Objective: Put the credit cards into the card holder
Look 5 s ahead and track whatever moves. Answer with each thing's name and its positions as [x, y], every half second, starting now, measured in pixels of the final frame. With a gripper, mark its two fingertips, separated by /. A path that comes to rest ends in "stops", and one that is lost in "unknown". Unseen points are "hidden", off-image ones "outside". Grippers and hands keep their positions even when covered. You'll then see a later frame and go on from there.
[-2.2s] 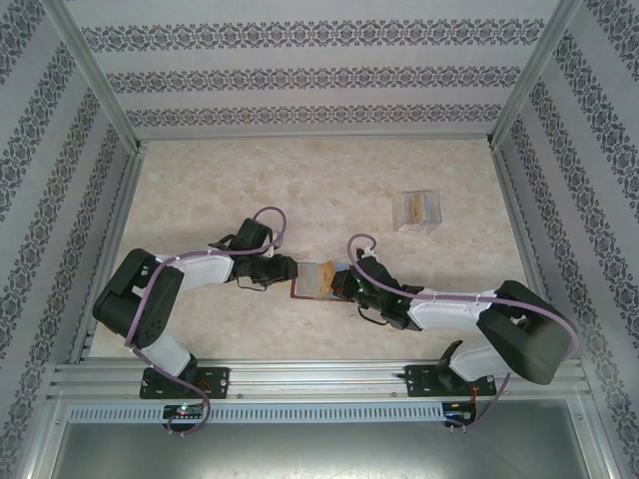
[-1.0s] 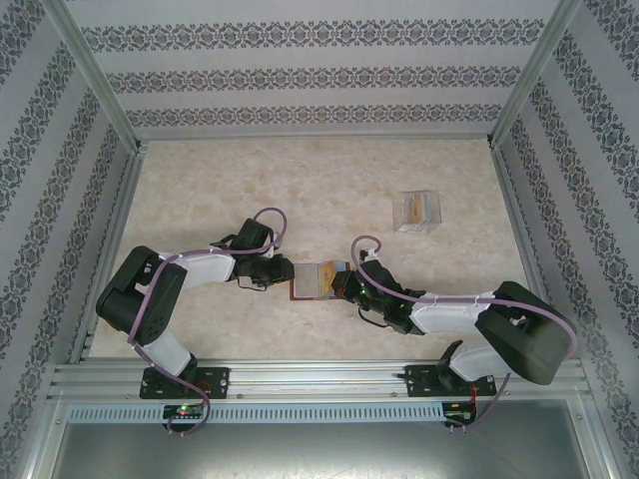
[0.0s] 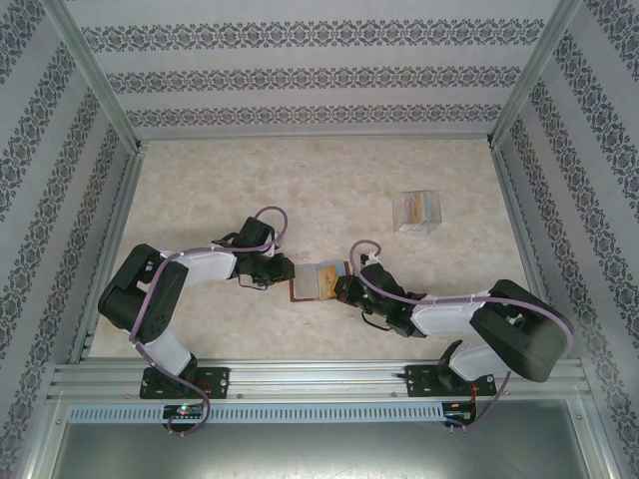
orange credit card: [326, 282] [326, 277] [326, 279] [321, 279] [309, 279] stops
robot's left gripper: [289, 278]/[294, 277] [289, 278]/[294, 277] [288, 278]/[294, 277] [289, 278]/[294, 277] [288, 278]/[294, 277] [288, 278]/[294, 277] [288, 278]/[294, 276] [288, 278]/[296, 276] [276, 273]/[297, 269] stops
robot's right gripper: [336, 284]/[337, 284] [334, 280]/[335, 280] [334, 281]/[334, 281] [331, 282]/[331, 282] [317, 282]/[318, 282] [312, 282]/[313, 283] [314, 282]/[323, 285] [323, 265]/[337, 267] [394, 190]/[418, 195] [337, 239]/[358, 238] [329, 289]/[350, 291]

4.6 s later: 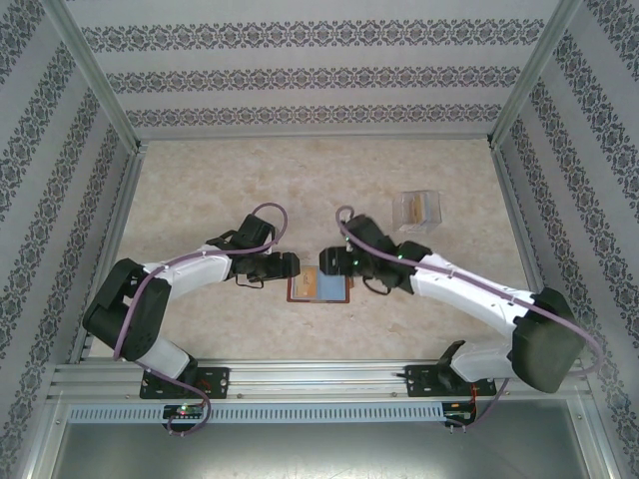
robot's left gripper: [273, 274]/[296, 271] [273, 276]/[296, 273] [272, 277]/[296, 274] [272, 277]/[296, 274] [273, 277]/[296, 274] [273, 277]/[296, 274] [273, 277]/[296, 274] [273, 277]/[296, 274] [274, 277]/[293, 274] [280, 277]/[293, 274] [285, 279]/[297, 277]
robot's right gripper: [326, 259]/[347, 259] [327, 287]/[346, 289] [324, 288]/[340, 291] [324, 288]/[343, 291] [327, 290]/[343, 293] [326, 291]/[341, 293] [327, 293]/[340, 294] [329, 293]/[337, 294] [322, 290]/[332, 291] [317, 287]/[329, 289] [313, 285]/[327, 288]

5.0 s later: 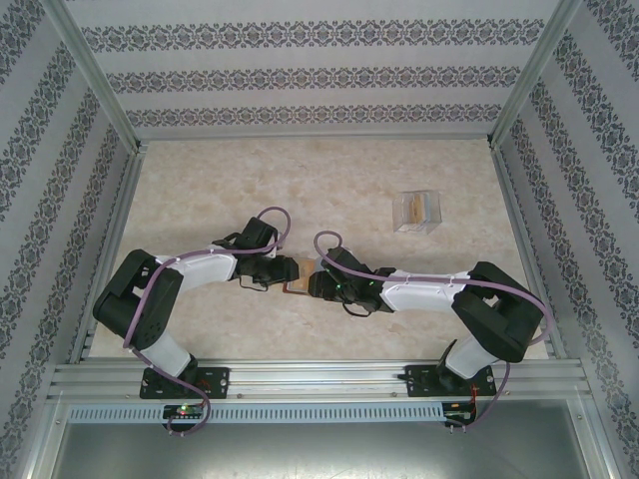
orange credit card: [417, 208] [417, 208] [417, 208] [417, 208] [417, 208] [417, 208] [417, 208] [422, 208] [426, 208] [431, 209] [435, 209]
clear plastic card stand: [416, 212] [416, 212] [416, 212] [416, 212] [416, 212] [416, 212] [416, 212] [421, 212] [426, 212] [431, 213] [435, 213]
robot's left gripper: [285, 279]/[297, 277] [284, 278]/[298, 273] [278, 274]/[296, 262] [277, 273]/[294, 265] [277, 273]/[295, 266] [277, 273]/[297, 266] [272, 271]/[294, 264] [271, 271]/[293, 264] [269, 270]/[292, 264] stops
robot's right gripper: [313, 285]/[327, 287] [304, 276]/[322, 279] [300, 267]/[319, 270] [312, 276]/[333, 280] [350, 239]/[372, 245] [418, 196]/[447, 201] [418, 202]/[445, 202] [422, 206]/[447, 205] [432, 204]/[448, 202] [438, 204]/[442, 203] [443, 208]/[444, 208]

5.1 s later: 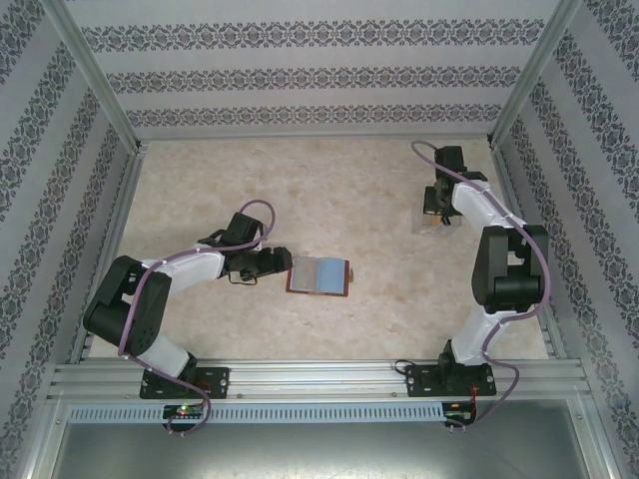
orange credit card: [435, 210] [435, 210] [433, 210] [429, 210] [427, 210] [425, 209] [395, 228] [359, 251] [328, 270] [319, 274] [315, 274]
robot's right gripper: [442, 208]/[442, 208] [444, 208]/[445, 208] [435, 209]/[436, 210] [428, 207]/[433, 209] [426, 207]/[433, 209] [428, 206]/[429, 207] [431, 200]/[431, 200] [387, 233]/[388, 233] [335, 266]/[336, 266] [330, 273]/[330, 273] [323, 269]/[324, 269]

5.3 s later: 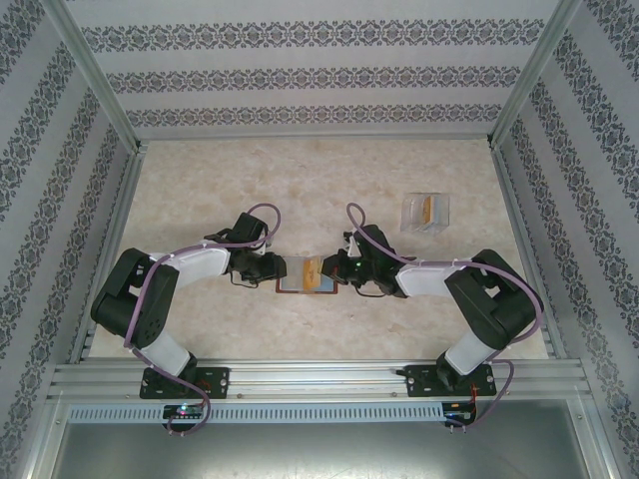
orange credit card: [313, 273] [309, 278] [308, 271] [300, 273] [295, 273] [291, 272] stops
robot's right gripper: [320, 270]/[321, 270] [319, 277]/[320, 277] [318, 270]/[318, 270] [313, 269]/[313, 270] [304, 272]/[305, 272] [300, 268]/[300, 269] [297, 266]/[302, 269] [305, 257]/[317, 261] [320, 266]/[335, 270] [337, 267]/[354, 268] [343, 262]/[344, 262]

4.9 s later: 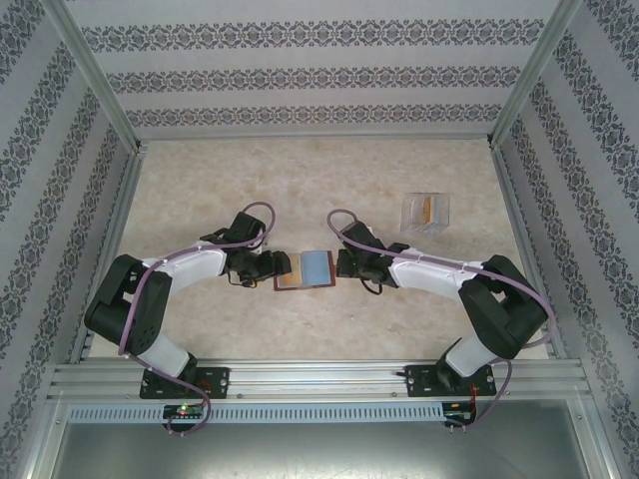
brown leather card holder: [305, 270] [297, 269] [298, 269] [308, 269] [316, 268] [325, 266] [333, 264] [335, 261] [337, 258] [334, 257] [332, 257]
robot's left gripper: [265, 279]/[288, 272] [268, 278]/[289, 270] [277, 265]/[296, 257] [293, 269]/[310, 260] [305, 265]/[323, 257] [310, 266]/[327, 260] [316, 261]/[333, 259] [336, 257]/[343, 258] [341, 261]/[342, 261] [338, 263]/[338, 263] [321, 254]/[325, 254]
robot's right gripper: [346, 263]/[347, 263] [328, 265]/[329, 265] [318, 266]/[319, 266] [314, 265]/[315, 266] [330, 263]/[331, 263] [343, 260]/[344, 260] [348, 256]/[349, 256] [357, 254]/[358, 255] [355, 256]/[356, 257] [345, 249]/[348, 251] [338, 253]/[340, 254]

